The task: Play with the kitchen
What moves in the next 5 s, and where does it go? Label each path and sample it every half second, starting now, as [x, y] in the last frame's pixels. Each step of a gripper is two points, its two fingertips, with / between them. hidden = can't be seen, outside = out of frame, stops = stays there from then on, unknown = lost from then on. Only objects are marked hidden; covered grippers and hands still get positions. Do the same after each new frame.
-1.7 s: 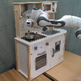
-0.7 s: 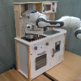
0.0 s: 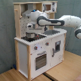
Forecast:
small steel pot: [31, 35] [34, 31] [37, 26] [40, 26] [43, 26] [45, 26] [46, 27] [48, 28] [49, 29] [51, 30] [52, 30]
gripper: [36, 36]/[36, 36] [39, 30]/[39, 30] [42, 27]/[42, 27] [46, 26]/[46, 26] [48, 26]/[48, 26] [50, 27]/[50, 27] [51, 28]/[51, 28] [53, 29]/[53, 29] [54, 30]/[54, 30] [55, 31]/[55, 31] [57, 31]/[57, 31]

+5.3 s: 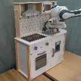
small steel pot: [54, 30] [53, 29] [52, 28] [52, 28] [52, 29] [52, 31] [51, 32] [50, 33] stops
gripper: [58, 31]/[58, 31] [57, 30]/[57, 30] [56, 30]/[56, 30] [55, 30]/[55, 30] [55, 31]/[55, 31] [55, 33]/[55, 33] [54, 34]/[54, 34] [51, 33]/[57, 34] [49, 33]/[55, 34] [47, 29]/[52, 31] [47, 27]/[53, 29]

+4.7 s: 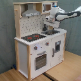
gripper: [47, 28]/[53, 30] [47, 27]/[53, 29] [48, 26]/[53, 28] [48, 26]/[54, 28] [47, 26]/[54, 28] [46, 26]/[53, 28] [44, 26]/[51, 28] [43, 26]/[50, 28] [43, 25]/[50, 26] [42, 25]/[49, 26] [39, 28]/[46, 28]

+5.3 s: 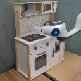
gripper: [37, 29]/[44, 29] [36, 31]/[43, 31] [36, 33]/[42, 33] [35, 36]/[41, 35] [35, 39]/[41, 38] [36, 43]/[41, 41] [37, 46]/[42, 44] [36, 49]/[41, 47] [34, 49]/[39, 47] [34, 49]/[37, 48] [35, 48]/[35, 48]

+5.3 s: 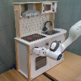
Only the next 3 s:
gripper: [35, 48]/[35, 48] [35, 48]/[35, 48] [35, 48]/[35, 48] [35, 48]/[35, 48] [35, 48]/[35, 48] [35, 48]/[35, 48] [34, 46]/[36, 51]

